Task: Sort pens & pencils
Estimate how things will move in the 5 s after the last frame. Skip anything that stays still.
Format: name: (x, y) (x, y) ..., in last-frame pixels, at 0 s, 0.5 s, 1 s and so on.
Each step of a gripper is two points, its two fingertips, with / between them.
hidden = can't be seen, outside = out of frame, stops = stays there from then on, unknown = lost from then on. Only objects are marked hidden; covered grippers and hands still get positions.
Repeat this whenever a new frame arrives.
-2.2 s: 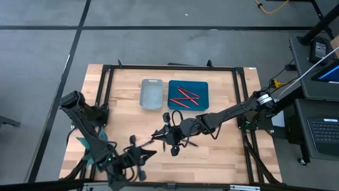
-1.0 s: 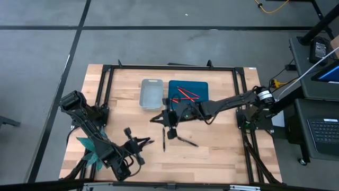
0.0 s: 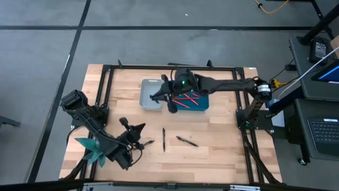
black pen: (154, 99) (157, 108) (159, 116) (162, 124) (162, 124) (161, 125) (161, 126) (161, 126) (162, 127) (162, 127) (162, 130)
robot's left gripper: (145, 124)/(145, 124) (146, 120)/(146, 120) (144, 117)/(145, 118) (142, 116)/(143, 117) (142, 114)/(143, 116) (144, 114)/(146, 117) (144, 114)/(146, 116) (155, 107)/(157, 108) (146, 108)/(148, 110) (134, 120)/(136, 122) (132, 127)/(132, 129)
robot's right gripper: (152, 100)/(152, 99) (154, 112)/(153, 111) (158, 122)/(158, 122) (160, 126)/(160, 125) (160, 126)/(160, 125) (160, 126)/(159, 125) (160, 128)/(159, 127) stops

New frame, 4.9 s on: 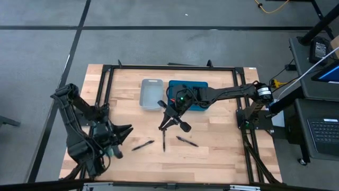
black pen: (162, 129) (163, 134) (164, 133) (164, 133) (163, 128) (160, 116) (161, 110) (161, 107) stops
robot's left gripper: (132, 125)/(133, 128) (135, 128)/(136, 130) (145, 128)/(147, 130) (152, 129)/(153, 131) (151, 129)/(153, 131) (157, 128)/(158, 130) (159, 127)/(160, 130) (163, 127)/(164, 130) (165, 129)/(165, 132) stops
robot's right gripper: (161, 130)/(160, 129) (162, 136)/(161, 135) (162, 137)/(161, 137) (162, 132)/(162, 132) (162, 131)/(161, 131) (159, 116)/(158, 116) (159, 109)/(158, 109) (159, 105)/(159, 105) stops

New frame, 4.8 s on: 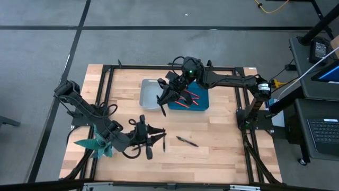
black pen: (161, 106) (162, 108) (162, 112) (162, 114) (162, 116) (163, 117) stops
robot's left gripper: (166, 131)/(167, 134) (167, 129)/(168, 132) (168, 128)/(169, 131) (169, 132)/(169, 132) (169, 132)/(169, 132) (170, 131)/(170, 131) (170, 130)/(170, 130) (167, 128)/(168, 129) (168, 126)/(169, 129) (171, 125)/(171, 128) (171, 127)/(171, 127)
robot's right gripper: (159, 104)/(159, 104) (159, 107)/(159, 106) (160, 111)/(159, 110) (160, 115)/(160, 115) (161, 116)/(160, 115) (161, 116)/(160, 115) (161, 116)/(160, 115) stops

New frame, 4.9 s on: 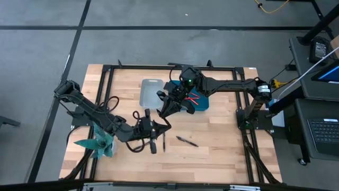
black pen: (164, 118) (164, 118) (163, 118) (163, 117) (163, 114) (162, 108) (162, 99) (162, 86) (157, 83) (156, 84) (154, 85)
robot's left gripper: (171, 127)/(171, 127) (171, 127)/(171, 127) (171, 126)/(171, 126) (171, 125)/(171, 125) (171, 123)/(171, 123) (169, 123)/(169, 123) (161, 130)/(161, 130) (160, 130)/(160, 130) (159, 128)/(159, 128) (150, 135)/(150, 135) (143, 127)/(143, 127)
robot's right gripper: (162, 118)/(161, 118) (162, 118)/(161, 118) (161, 118)/(160, 117) (161, 116)/(159, 115) (161, 117)/(159, 116) (160, 116)/(159, 115) (159, 97)/(158, 97) (161, 83)/(160, 83) (152, 81)/(152, 81) (154, 90)/(154, 90) (153, 84)/(153, 84)

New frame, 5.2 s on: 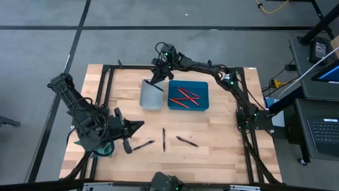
black pen: (154, 85) (144, 84) (147, 88) (149, 88) (151, 89) (153, 90) (153, 89) (151, 89) (151, 90) (151, 92) (152, 94)
robot's right gripper: (150, 84)/(150, 84) (141, 82)/(141, 82) (144, 86)/(143, 86) (149, 90)/(148, 90) (147, 88)/(147, 87) (151, 90)/(151, 90) (150, 90)/(150, 89) (148, 89)/(148, 89) (148, 92)/(148, 91) stops

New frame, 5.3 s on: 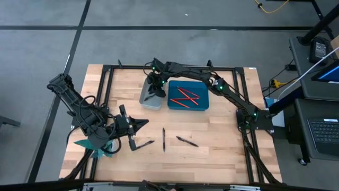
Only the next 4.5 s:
robot's left gripper: (149, 121)/(149, 121) (149, 121)/(149, 121) (149, 121)/(149, 121) (158, 130)/(158, 130) (169, 133)/(169, 133) (166, 135)/(166, 135) (166, 134)/(166, 134) (163, 138)/(163, 138) stops
robot's right gripper: (149, 94)/(148, 92) (148, 95)/(147, 92) (159, 84)/(158, 81) (172, 72)/(171, 68) (181, 71)/(180, 66) (182, 76)/(181, 71) (182, 76)/(181, 71) (183, 78)/(182, 74) stops

